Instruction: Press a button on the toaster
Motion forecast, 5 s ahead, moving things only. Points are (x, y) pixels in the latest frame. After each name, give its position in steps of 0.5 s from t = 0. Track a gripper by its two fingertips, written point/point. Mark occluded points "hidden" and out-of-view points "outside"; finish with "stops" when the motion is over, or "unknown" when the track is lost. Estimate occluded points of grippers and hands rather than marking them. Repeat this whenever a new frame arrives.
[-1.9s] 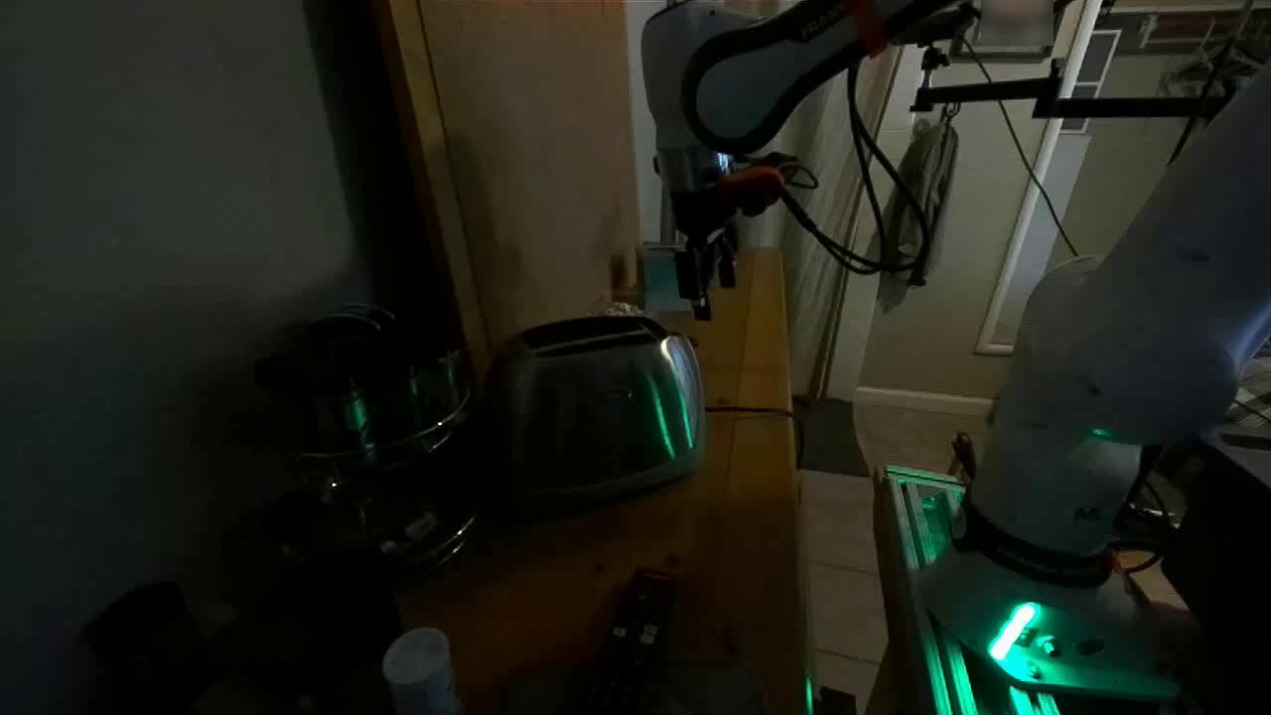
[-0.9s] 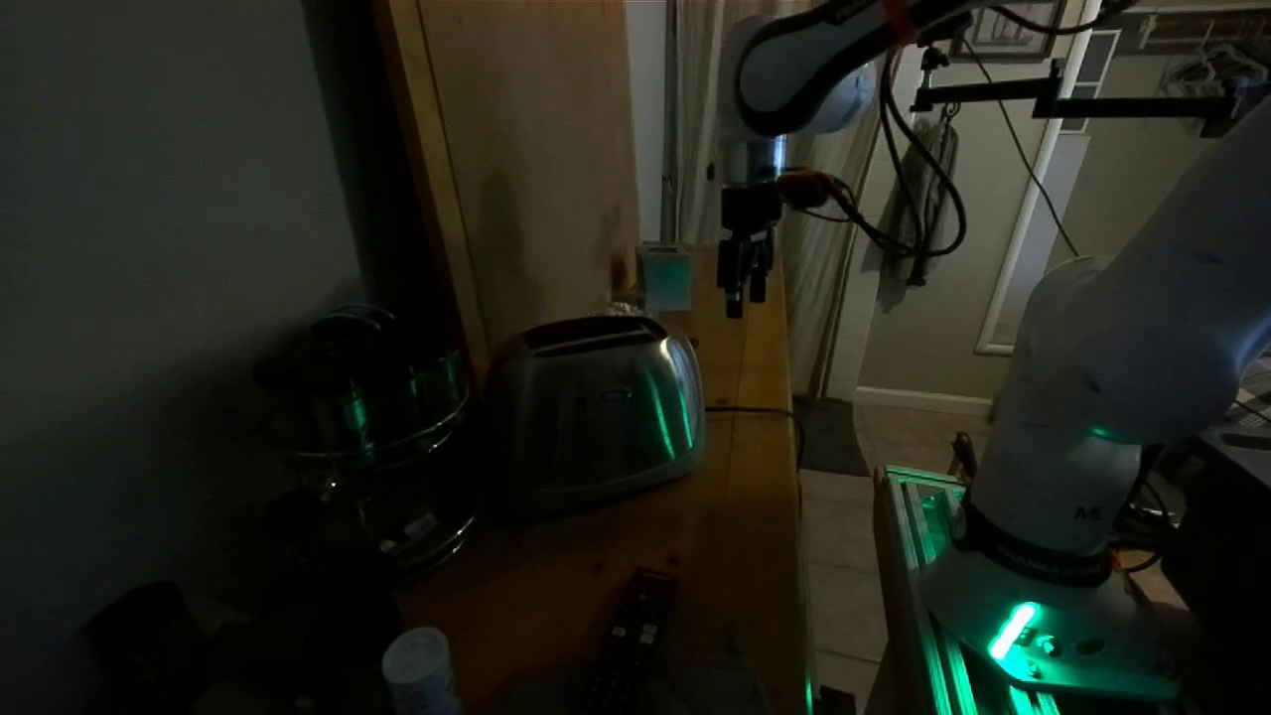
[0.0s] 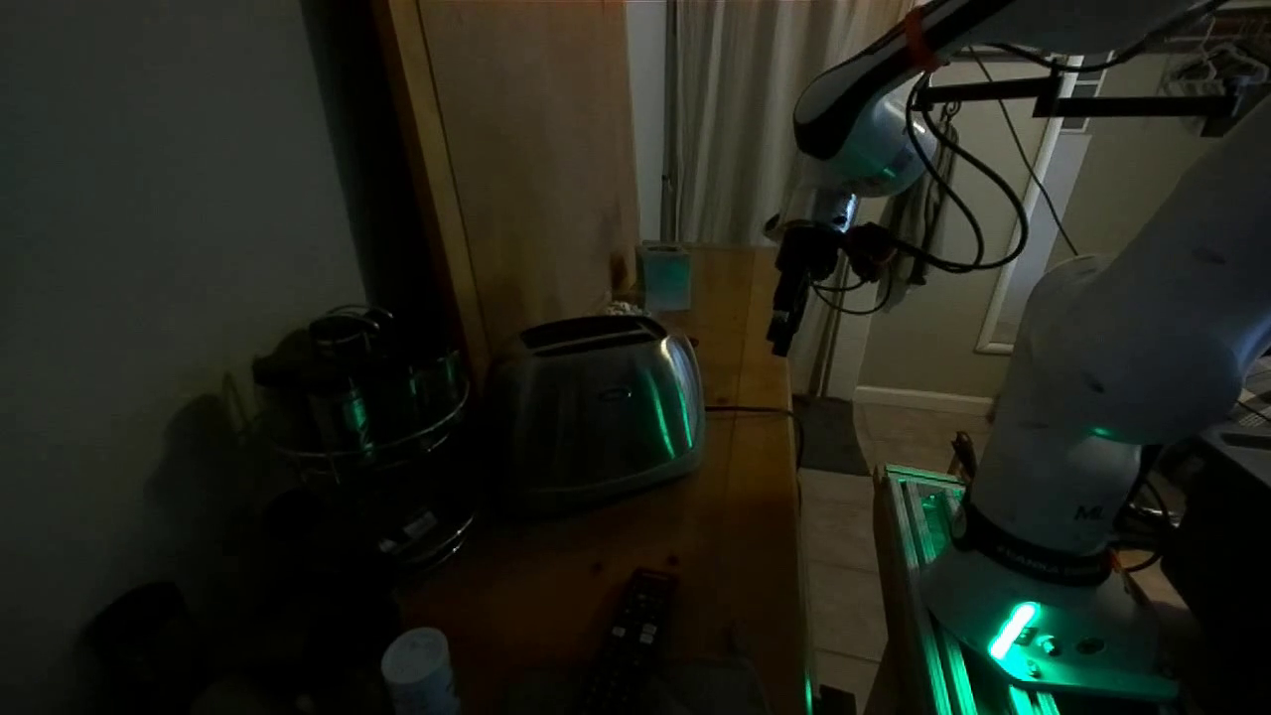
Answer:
gripper: (780, 356)/(776, 344) (775, 379)/(782, 357) (769, 384)/(782, 362) (748, 391)/(772, 364) (738, 377)/(747, 362) (738, 373)/(738, 372) (727, 382)/(727, 382) (731, 384)/(731, 383) (724, 381)/(724, 380) (715, 384)/(715, 384) (712, 388)/(712, 388)

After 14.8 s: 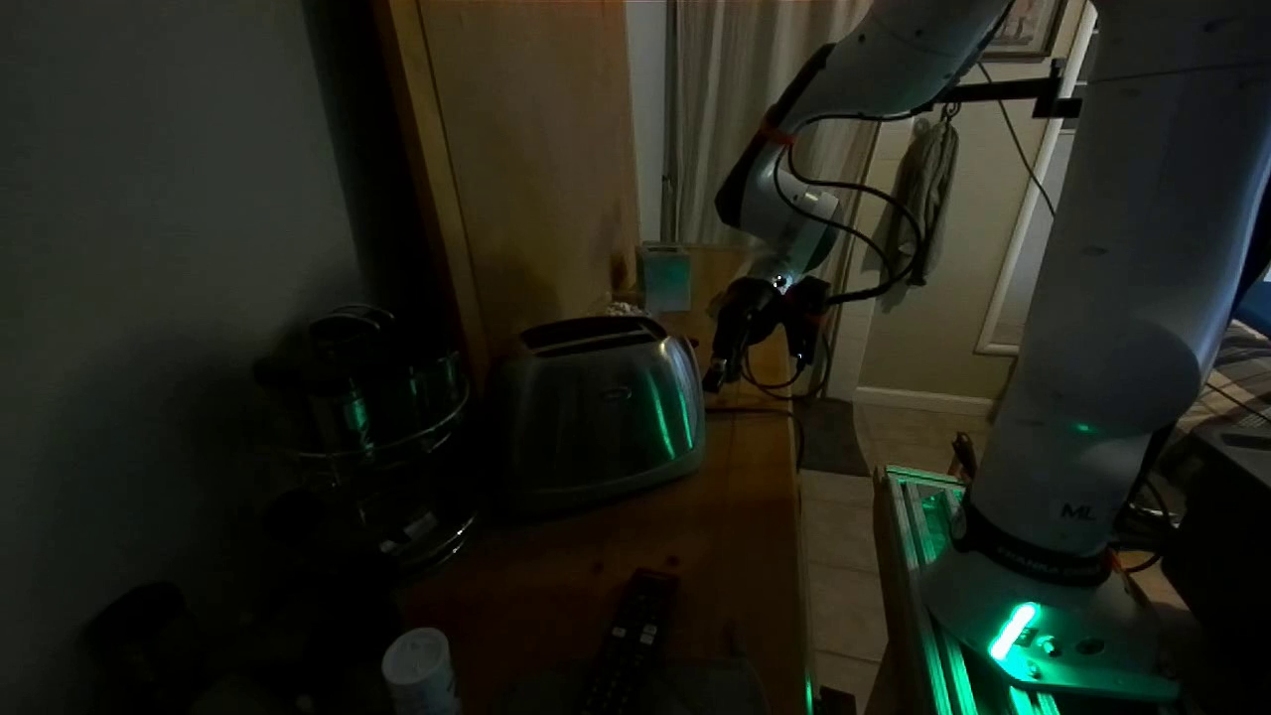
gripper: (714, 392)/(714, 392) (714, 392)/(714, 392) (713, 392)/(713, 392) (708, 391)/(708, 390) (707, 390)/(707, 390) (705, 391)/(705, 390) (697, 381)/(695, 376) (712, 367)/(707, 355) (735, 325)/(722, 323) (734, 276)/(727, 290) (733, 269)/(728, 285)

